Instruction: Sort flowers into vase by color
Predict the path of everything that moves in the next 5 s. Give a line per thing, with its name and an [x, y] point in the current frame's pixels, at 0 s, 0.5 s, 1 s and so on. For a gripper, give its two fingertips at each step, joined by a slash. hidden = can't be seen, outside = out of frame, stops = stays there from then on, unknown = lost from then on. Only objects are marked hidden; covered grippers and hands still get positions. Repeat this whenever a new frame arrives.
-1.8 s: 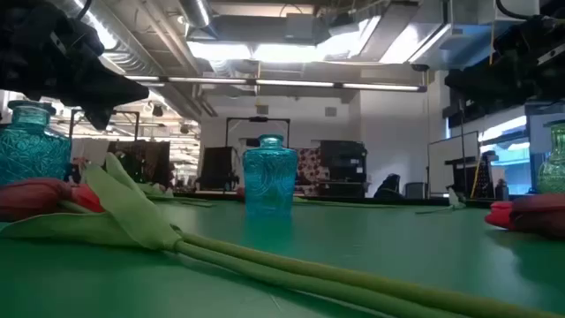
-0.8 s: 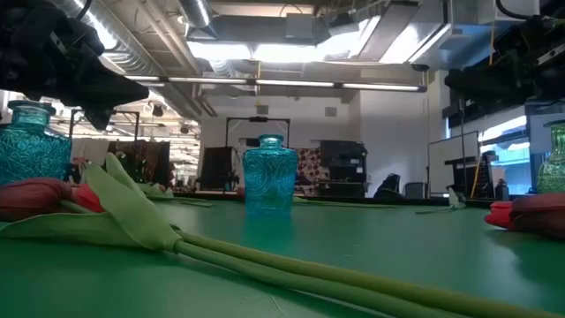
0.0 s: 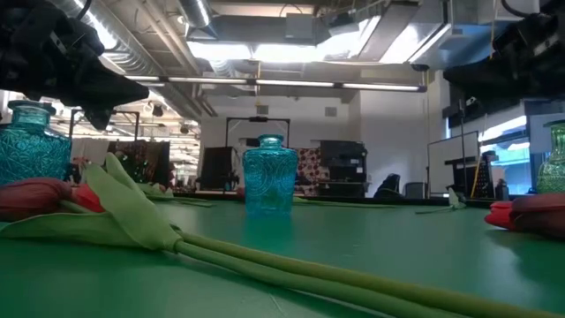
red tulip: [521, 215] [521, 215] [521, 215] [521, 215] [521, 215] [518, 197] [506, 113] [513, 69] [512, 43] [512, 46] [518, 53]
robot's right gripper: [445, 76]/[445, 76] [456, 49]/[456, 50] [517, 5]/[516, 6] outside outside outside [464, 77]/[465, 78] outside outside [477, 28]/[477, 29] [520, 37]/[516, 49]

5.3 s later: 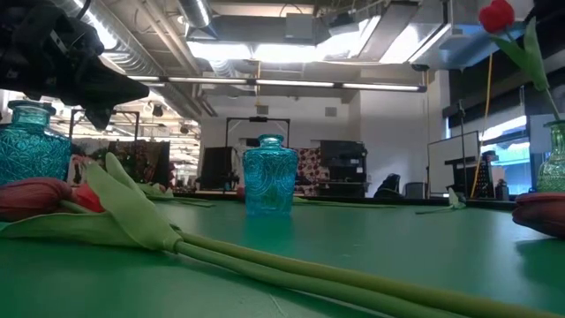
red tulip: [247, 247] [247, 247] [247, 247] [247, 247] [247, 247] [247, 247] [247, 247] [247, 247] [253, 247] [269, 247] [259, 247]
dusky pink tulip: [146, 231] [146, 231] [146, 231] [146, 231] [146, 231] [146, 231] [146, 231] [146, 231] [148, 232] [154, 233] [157, 234]
robot's left gripper: [148, 93]/[148, 92] [148, 93]/[148, 92] [146, 26]/[146, 24] outside outside outside [173, 52]/[189, 34] [161, 77]/[183, 63] [81, 122]/[121, 114] [93, 194]/[138, 185] [248, 170]/[274, 153]
robot's right gripper: outside/[533, 18] outside outside outside outside outside outside outside outside stops

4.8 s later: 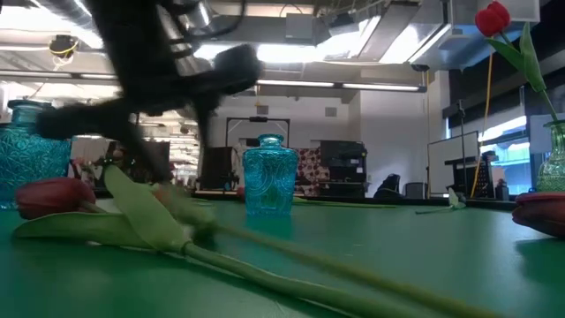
red tulip: [278, 247] [230, 247] [230, 247] [230, 247] [250, 247] [284, 245] [231, 247] [231, 248] [231, 249] [234, 249] [263, 250]
robot's left gripper: [178, 191]/[212, 179] [241, 146]/[273, 124] [64, 127]/[105, 127] [90, 181]/[137, 177] [98, 203]/[148, 198] [213, 190]/[235, 182] [266, 149]/[285, 137] [156, 158]/[193, 141] [102, 150]/[144, 141] [105, 209]/[148, 201] [168, 227]/[192, 221]

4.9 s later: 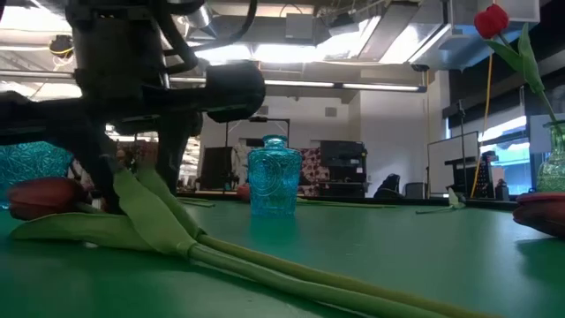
red tulip: [247, 251] [326, 246] [358, 244] [358, 244] [358, 244] [358, 244] [357, 244] [341, 232] [287, 184] hidden hidden
dusky pink tulip: [162, 236] [188, 240] [199, 242] stops
robot's left gripper: [143, 231]/[174, 224] [272, 189]/[278, 186] [252, 123]/[267, 115] [177, 22]/[194, 5] outside outside outside outside outside outside outside
robot's right gripper: outside outside outside outside outside/[399, 0] [278, 123]/[331, 153] [238, 205]/[277, 217] [251, 224]/[265, 227] [220, 84]/[221, 86] outside outside

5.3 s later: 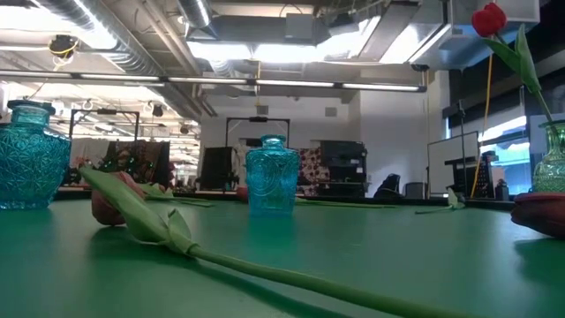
robot's right gripper: outside outside outside outside outside [561, 23]/[544, 31] outside/[550, 5] outside outside outside [319, 38]/[328, 50]

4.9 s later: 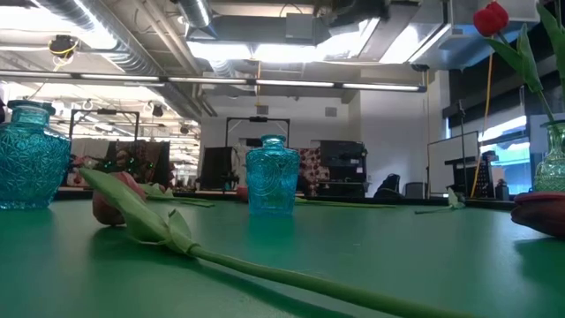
robot's right gripper: [327, 16]/[336, 30] [299, 89]/[310, 97] [285, 155]/[297, 159] [314, 194]/[323, 195] [339, 212]/[343, 212] [294, 191]/[306, 193] [296, 207]/[306, 207] [291, 196]/[302, 199] [291, 206]/[302, 209] [298, 205]/[309, 206] [293, 201]/[304, 203]

